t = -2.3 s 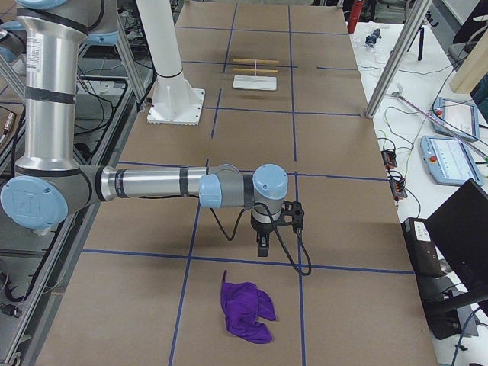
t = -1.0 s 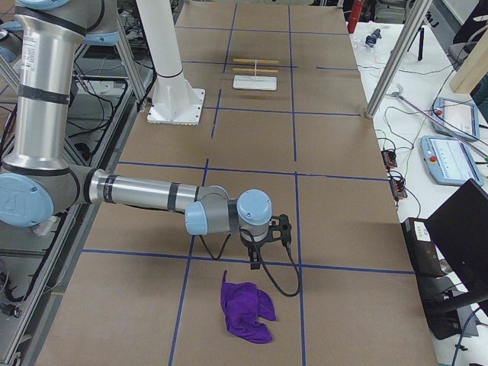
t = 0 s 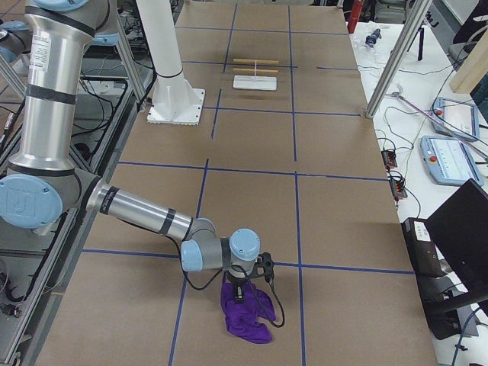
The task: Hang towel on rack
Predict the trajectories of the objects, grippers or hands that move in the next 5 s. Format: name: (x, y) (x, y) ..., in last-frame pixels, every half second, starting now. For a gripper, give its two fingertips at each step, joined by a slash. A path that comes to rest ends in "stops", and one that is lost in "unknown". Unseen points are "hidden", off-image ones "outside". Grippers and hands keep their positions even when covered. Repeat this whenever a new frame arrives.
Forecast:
purple towel: (246, 310) (245, 307) (245, 299) (251, 237) (257, 171) (263, 108) (262, 104) (260, 100) (259, 97) (259, 97) (260, 88)
left gripper: (239, 302)/(239, 298) (240, 291)/(240, 288) (242, 276)/(242, 273) (256, 208)/(256, 205) (264, 144)/(264, 142) (268, 87)/(268, 85) (265, 80)/(265, 78) (263, 73)/(263, 71) (260, 68)/(260, 66) (259, 68)/(259, 66) (261, 81)/(261, 78)
right gripper: outside outside outside outside outside (289, 34)/(289, 31) (284, 46)/(284, 43) (279, 58)/(279, 55) (274, 66)/(274, 63) (269, 66)/(269, 63) (269, 56)/(269, 54)

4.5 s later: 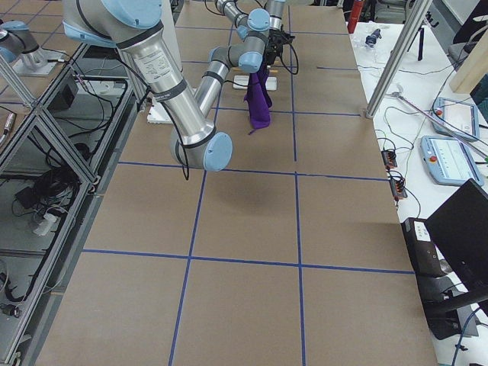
purple towel: (258, 97) (260, 88) (262, 80) (264, 72) (264, 68) (264, 64) (264, 66) (264, 75) stops
left gripper: (258, 68)/(258, 66) (262, 82)/(262, 79) (265, 95)/(265, 92) (267, 109)/(267, 106) (269, 126)/(269, 122) (271, 142)/(271, 138) (274, 156)/(274, 152) (278, 169)/(279, 165) (279, 210)/(280, 206) (276, 229)/(277, 224) (274, 245)/(274, 239)
right gripper: (269, 66)/(269, 63) (269, 56)/(269, 53) (268, 46)/(268, 43) (268, 38)/(268, 35) (269, 36)/(269, 33) (270, 34)/(270, 31) (271, 34)/(271, 32) (272, 36)/(272, 34) outside outside outside

